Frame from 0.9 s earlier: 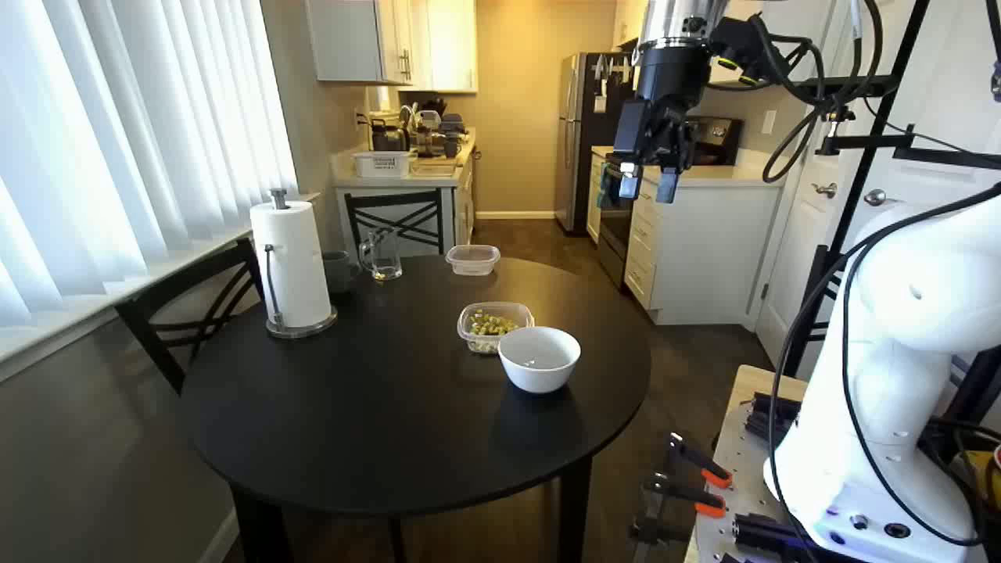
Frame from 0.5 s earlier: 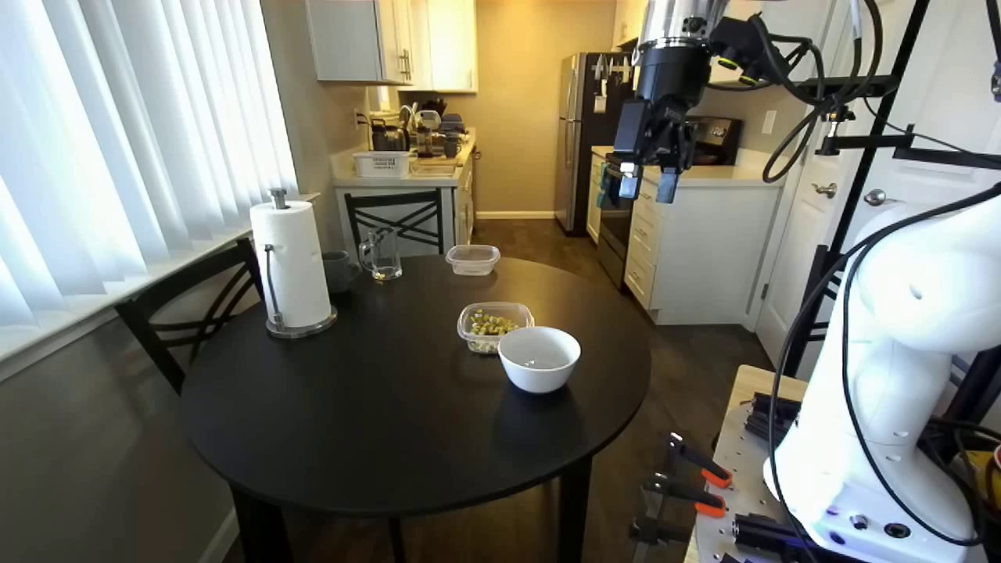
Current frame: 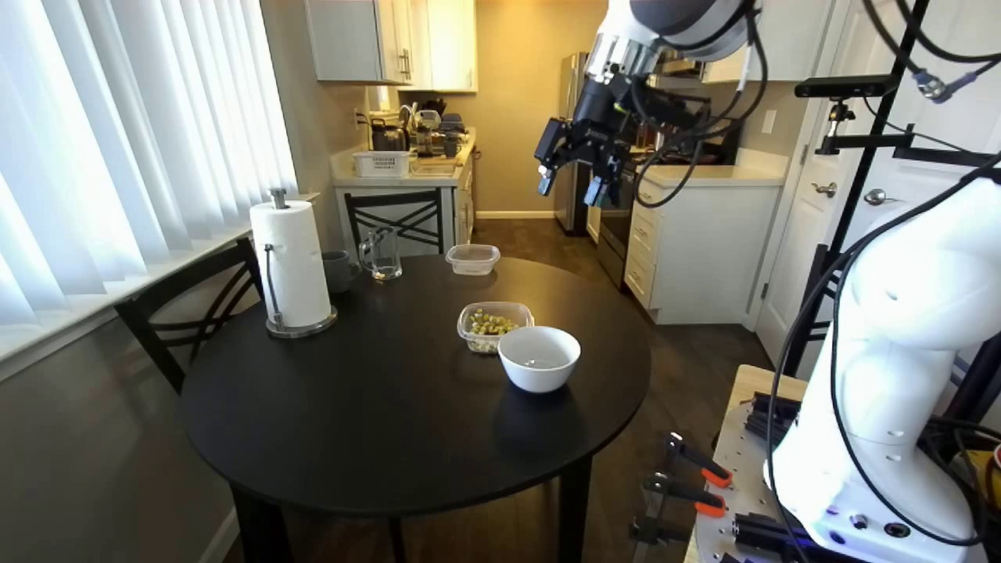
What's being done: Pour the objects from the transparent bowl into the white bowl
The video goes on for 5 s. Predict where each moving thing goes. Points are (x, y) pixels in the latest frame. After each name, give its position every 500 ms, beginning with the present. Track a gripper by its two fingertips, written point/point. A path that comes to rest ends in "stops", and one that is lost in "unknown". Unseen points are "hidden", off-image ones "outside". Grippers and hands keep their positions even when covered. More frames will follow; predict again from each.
transparent plastic bowl: (496, 325) (496, 325) (496, 325) (496, 325) (496, 325) (496, 325) (496, 325) (497, 325) (494, 317) (507, 288) (520, 258)
small yellow and white pieces: (493, 328) (493, 328) (493, 328) (493, 328) (493, 328) (493, 328) (493, 328) (496, 328) (497, 322) (510, 294) (522, 266)
gripper: (588, 205)/(545, 196) (568, 275)/(526, 268) (534, 300)/(495, 289) (553, 302)/(518, 291) (553, 322)/(516, 315) (546, 328)/(509, 322) (540, 326)/(508, 321) (538, 330)/(524, 328) (529, 325)/(527, 325) (513, 289)/(510, 288) (535, 247)/(532, 247)

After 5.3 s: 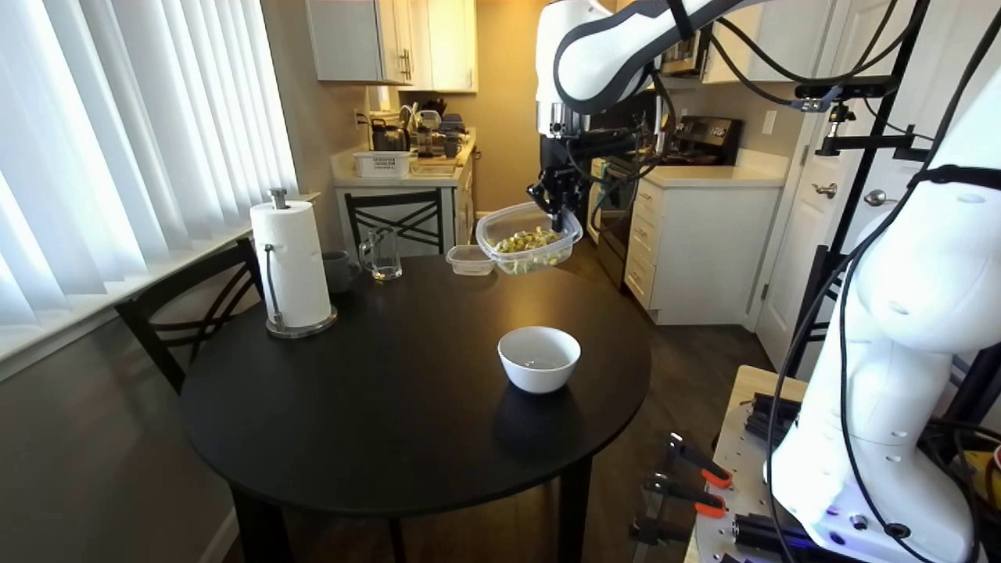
transparent plastic bowl: (529, 238) (550, 242) (545, 256) (540, 256) (549, 239) (557, 237) (557, 247) (556, 256) stops
small yellow and white pieces: (530, 247) (549, 254) (541, 266) (537, 266) (548, 249) (557, 248) (557, 260) (556, 273) (552, 297) (549, 319) (549, 331)
gripper: (560, 230)/(558, 230) (581, 219)/(579, 220) (571, 237)/(569, 239) (566, 232)/(564, 233) (574, 197)/(572, 199) (579, 194)/(577, 196) (575, 202)/(574, 204) (572, 210)/(570, 212) stops

